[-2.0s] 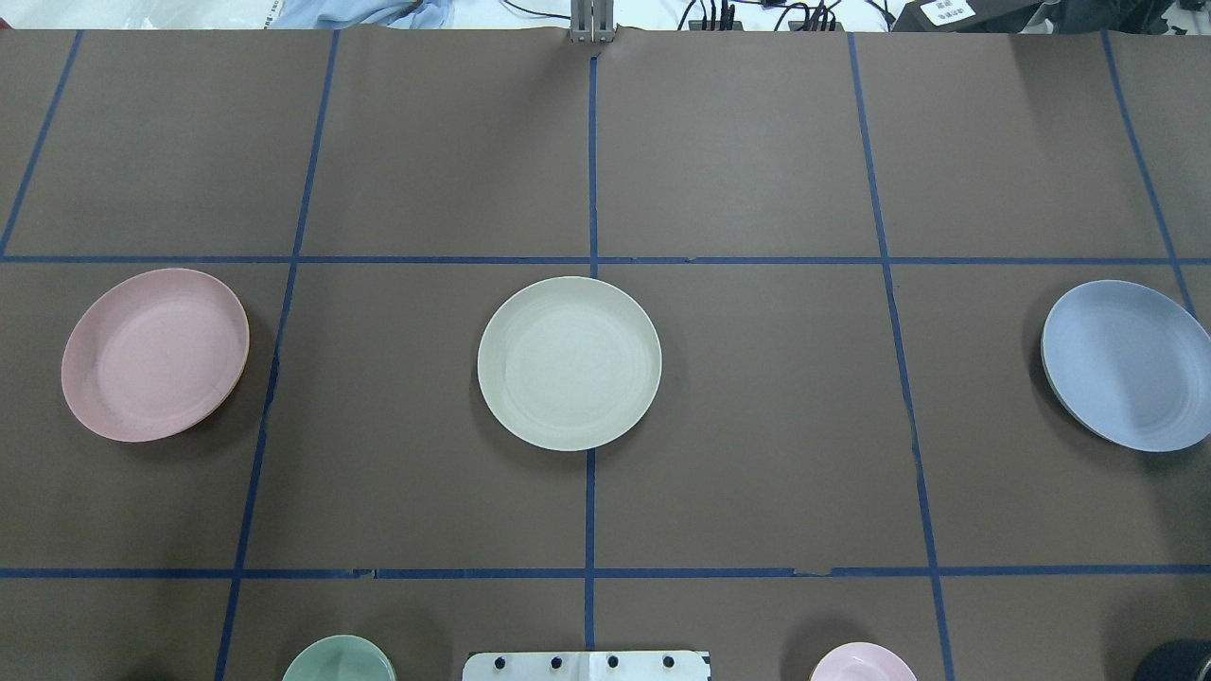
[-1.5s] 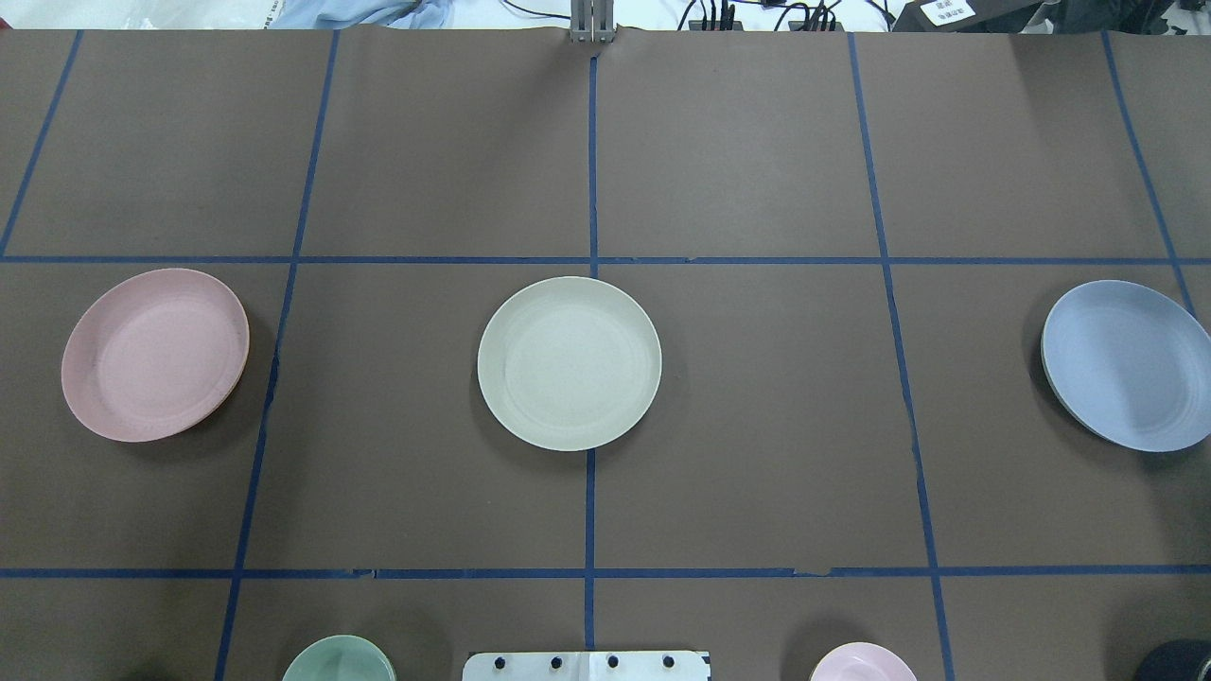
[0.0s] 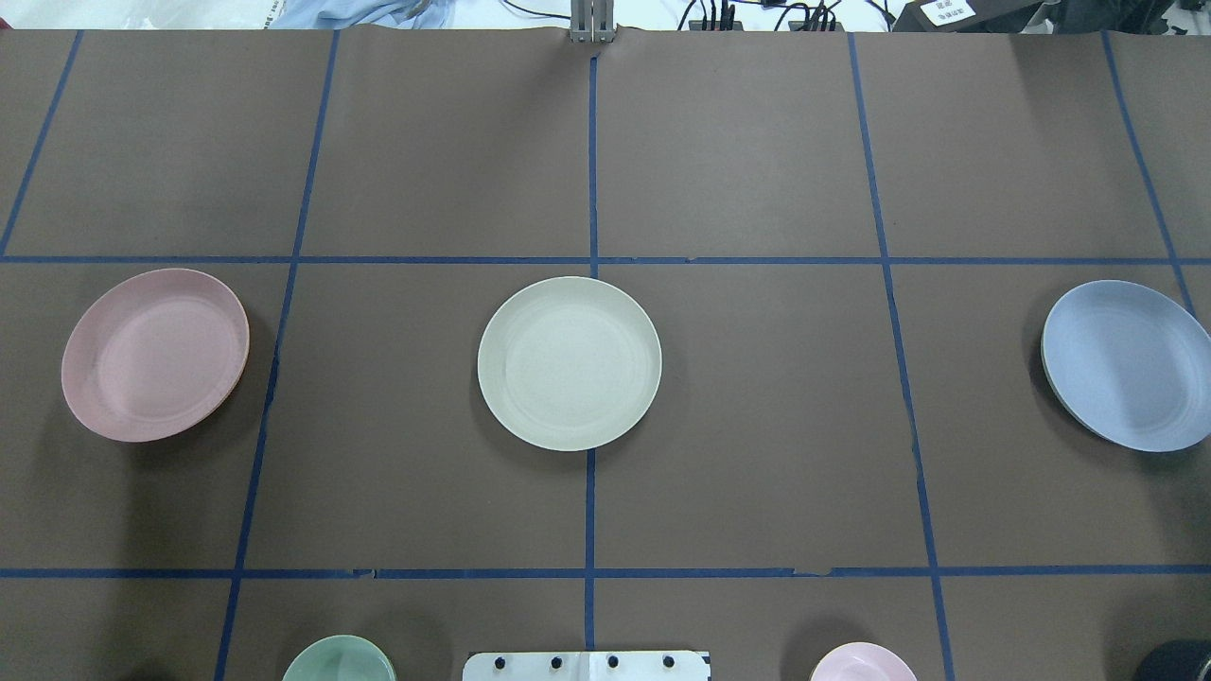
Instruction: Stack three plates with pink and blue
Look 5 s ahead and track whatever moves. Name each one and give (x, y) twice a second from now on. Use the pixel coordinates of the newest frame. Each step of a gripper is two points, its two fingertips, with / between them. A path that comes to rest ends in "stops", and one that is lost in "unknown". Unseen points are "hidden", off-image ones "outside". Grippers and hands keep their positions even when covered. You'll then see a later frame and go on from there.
pink plate: (155, 354) (155, 354) (155, 354) (151, 363) (154, 378) (179, 333) (295, 265) (349, 278) (403, 291) (448, 303) (484, 314)
robot's left gripper: outside outside/(49, 358) (42, 374)/(94, 374) (71, 378)/(85, 378) (70, 377)/(73, 377) (78, 327)/(81, 327) (194, 278)/(197, 277) (301, 299)/(304, 298) (325, 312)/(328, 311) (331, 314)/(334, 313) (367, 325)/(370, 324)
robot's right gripper: outside outside outside outside outside outside outside outside (1208, 380)/outside (1208, 382)/outside (1200, 373)/(1203, 373)

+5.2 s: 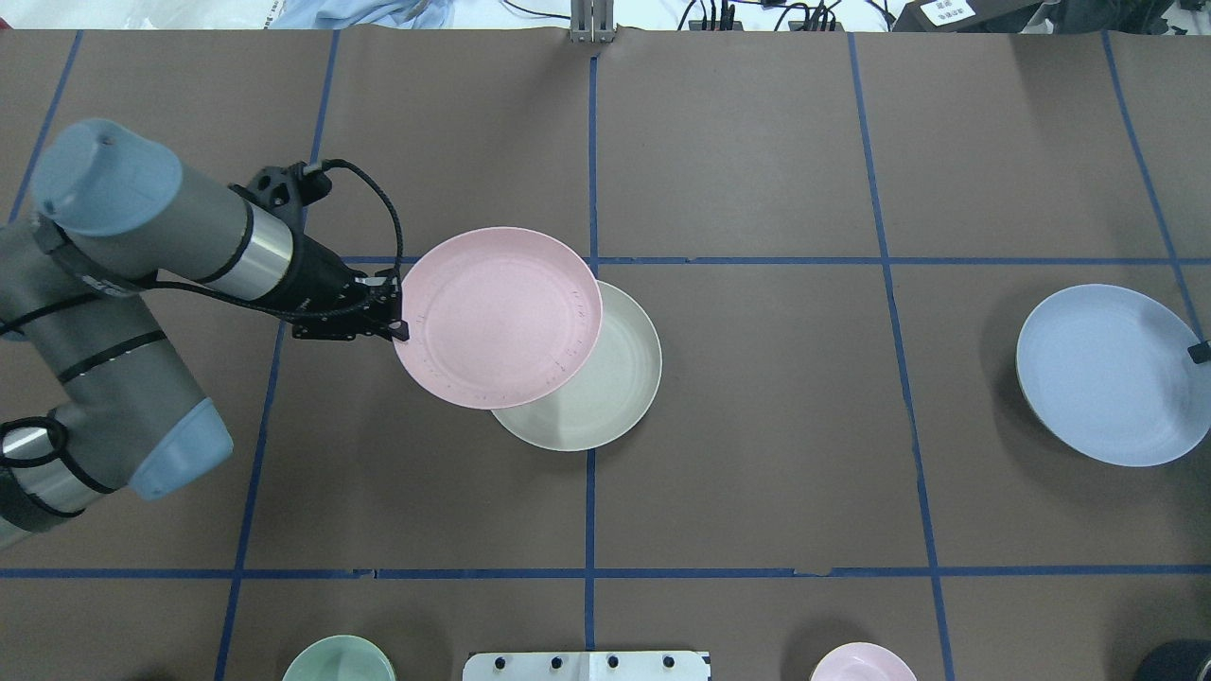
pink plate: (498, 318) (536, 341) (570, 361) (570, 361) (570, 361) (570, 361) (570, 361) (570, 361) hidden hidden hidden
blue plate: (1114, 375) (1107, 332) (1091, 288) (1060, 257) (824, 212) (669, 279) (588, 335) (571, 346) (566, 350) (567, 355) (568, 359)
robot's left gripper: (396, 333)/(399, 332) (453, 365)/(456, 364) (468, 377)/(481, 373) (427, 341)/(484, 322) (352, 281)/(417, 268) (270, 258)/(337, 254) (249, 249)/(317, 248) (245, 249)/(312, 248) (242, 250)/(310, 250) (201, 233)/(270, 238) (26, 190)/(99, 213)
robot's right gripper: (1202, 361)/(1204, 360) (1197, 321)/(1199, 321) (1180, 290)/(1183, 290) (1110, 247)/(1112, 248) (925, 226)/(927, 227) (739, 290)/(742, 292) (678, 354)/(681, 354) (661, 361)/(664, 362) (658, 331)/(684, 338) (749, 253)/(814, 271) (943, 256)/(1012, 251)

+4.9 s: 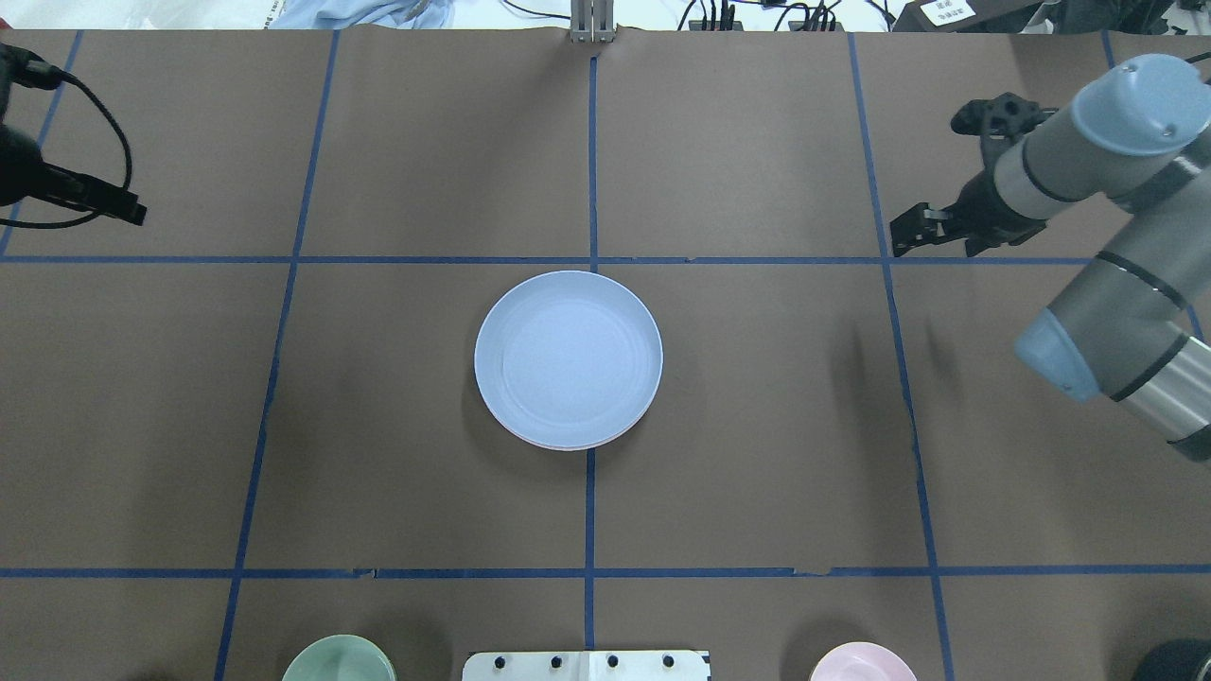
robot's left gripper: (66, 197)/(137, 216) outside outside outside outside outside outside outside stops
robot's right gripper: (904, 253)/(972, 252) (1127, 276)/(1195, 256) outside outside outside outside outside outside stops

